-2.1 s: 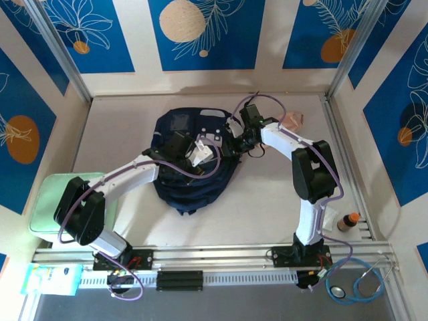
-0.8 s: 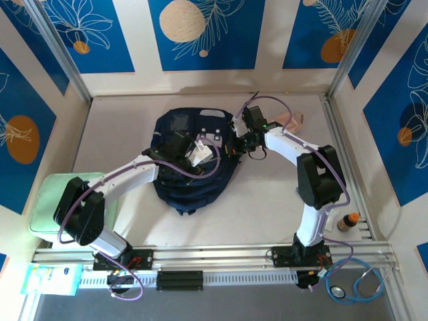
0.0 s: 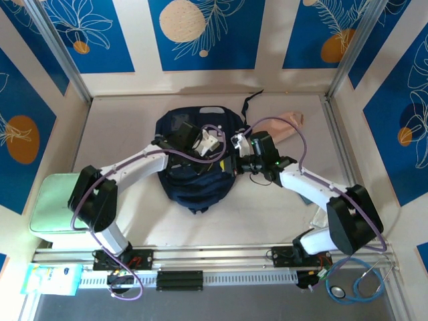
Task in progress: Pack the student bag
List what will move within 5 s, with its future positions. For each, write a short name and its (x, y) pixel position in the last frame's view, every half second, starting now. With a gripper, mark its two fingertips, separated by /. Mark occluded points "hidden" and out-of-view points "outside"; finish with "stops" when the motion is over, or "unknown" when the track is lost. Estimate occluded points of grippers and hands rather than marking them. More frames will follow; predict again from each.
robot's left gripper: (209, 164)/(209, 164) (212, 164)/(212, 164) (211, 161)/(211, 161) (211, 161)/(211, 161) (198, 158)/(207, 163) (195, 185)/(206, 185) (200, 182)/(211, 180) (206, 180)/(212, 178) (206, 179)/(214, 178) (207, 177)/(212, 176) (207, 177)/(207, 177)
robot's right gripper: (222, 164)/(222, 164) (217, 170)/(219, 169) (237, 158)/(246, 162) (226, 147)/(234, 156) (220, 155)/(223, 159) (217, 155)/(219, 157) (216, 154)/(218, 157) stops

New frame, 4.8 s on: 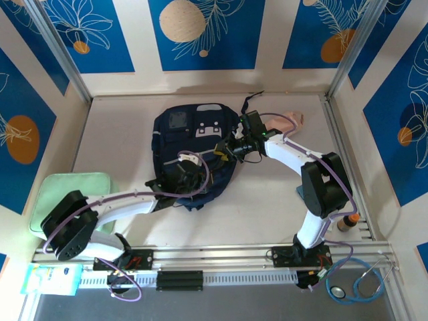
navy blue backpack: (196, 152) (195, 152) (201, 152) (206, 151) (210, 151) (212, 152) (211, 152) (208, 151) (205, 149) stops
robot's left gripper: (207, 177)/(210, 177) (198, 177)/(198, 177) (173, 182)/(173, 182) (187, 180)/(187, 181) (204, 183)/(204, 183) (188, 181)/(189, 181) (174, 166)/(174, 166) (165, 155)/(166, 155) (142, 154)/(159, 150) (141, 155)/(162, 150) (145, 157)/(165, 153)
robot's right gripper: (215, 153)/(217, 155) (217, 152)/(218, 153) (224, 150)/(225, 152) (218, 156)/(224, 165) (221, 160)/(225, 166) (227, 158)/(228, 159) (225, 157)/(226, 158) (218, 156)/(219, 157) (234, 147)/(244, 154) (283, 131)/(293, 143) (281, 128)/(288, 139)

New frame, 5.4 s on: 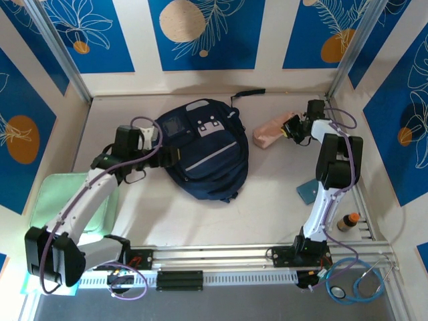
navy blue backpack: (203, 148) (203, 148) (203, 148) (203, 148) (207, 151) (210, 154) (214, 155) (217, 155) (219, 155) stops
pink pencil pouch: (278, 130) (283, 130) (284, 140) (285, 140) (264, 150) (243, 160) hidden hidden hidden hidden hidden
robot's left gripper: (156, 157)/(177, 155) (197, 156)/(216, 167) (214, 160)/(223, 171) (213, 162)/(218, 169) (215, 160)/(215, 160) (219, 139)/(219, 139) (229, 137)/(229, 137) (233, 133)/(234, 133) (235, 128)/(235, 128) (235, 126)/(235, 126) (236, 133)/(236, 133)
robot's right gripper: (283, 131)/(283, 131) (290, 133)/(290, 133) (292, 142)/(292, 142) (292, 143)/(292, 143) (291, 144)/(292, 145) (266, 153)/(266, 153) (240, 155)/(240, 156) (231, 147)/(231, 147) (222, 141)/(222, 141) (220, 134)/(224, 142) (259, 145)/(264, 156)

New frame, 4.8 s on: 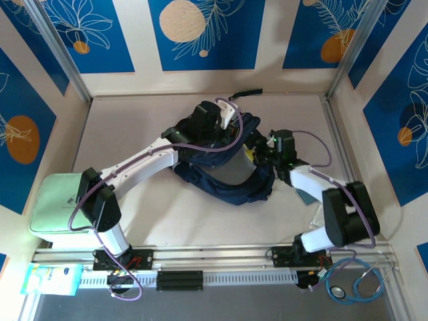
navy blue backpack: (222, 155) (223, 154) (223, 154) (223, 154) (221, 153) (214, 149) (208, 149) (213, 150) (214, 149) stops
robot's left gripper: (235, 129)/(235, 129) (228, 143)/(242, 148) (178, 162)/(192, 155) (181, 163)/(191, 153) (188, 156)/(192, 152) (184, 150)/(185, 150) (181, 158)/(181, 157) (185, 157)/(186, 157) (192, 156)/(192, 155) stops
robot's right gripper: (243, 140)/(247, 150) (273, 144)/(281, 156) (260, 150)/(270, 161) (253, 151)/(262, 161) (244, 156)/(253, 165) (239, 139)/(247, 148) (247, 129)/(258, 136) (214, 170)/(225, 172) (201, 171)/(209, 172) (202, 167)/(210, 168) (205, 169)/(209, 169)

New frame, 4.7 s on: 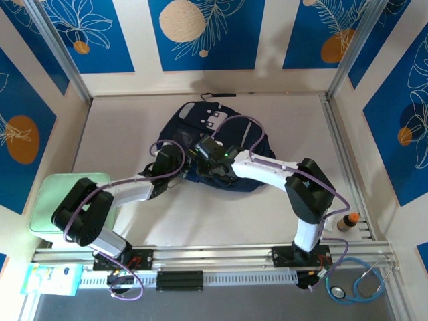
robot's left gripper: (194, 156)/(194, 155) (194, 156)/(195, 155) (195, 156)/(196, 156) (195, 157)/(195, 156) (195, 157)/(195, 156) (192, 157)/(192, 156) (190, 156)/(190, 156) (190, 156)/(191, 155) (181, 159)/(186, 151) (177, 164)/(183, 155) (191, 166)/(195, 159)
robot's right gripper: (204, 168)/(210, 169) (205, 169)/(209, 169) (213, 171)/(215, 171) (215, 174)/(221, 174) (217, 175)/(221, 174) (229, 180)/(233, 180) (227, 182)/(233, 181) (228, 181)/(229, 181) (224, 179)/(224, 179) (201, 172)/(201, 172) (199, 173)/(199, 172)

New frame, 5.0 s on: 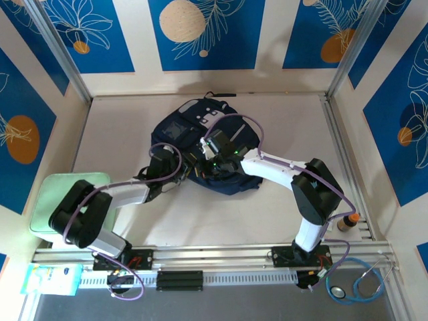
navy blue backpack: (210, 145) (209, 144) (205, 143) (200, 142) (194, 142) (188, 142) (188, 142) (188, 142) (192, 142) (201, 143) (203, 143)
robot's left gripper: (191, 166)/(195, 159) (195, 158)/(195, 158) (194, 157)/(194, 157) (174, 159)/(179, 153) (165, 167)/(170, 158) (171, 166)/(174, 161) (173, 165)/(175, 161) (172, 166)/(172, 166) (174, 161)/(174, 161) (161, 156)/(166, 152) (169, 166)/(173, 159)
robot's right gripper: (199, 173)/(199, 172) (213, 176)/(214, 176) (242, 173)/(243, 173) (234, 169)/(234, 169) (199, 165)/(200, 165) (187, 168)/(187, 168) (187, 169)/(187, 169) (209, 169)/(209, 169) (228, 161)/(228, 161) (209, 179)/(209, 178) (195, 175)/(195, 175)

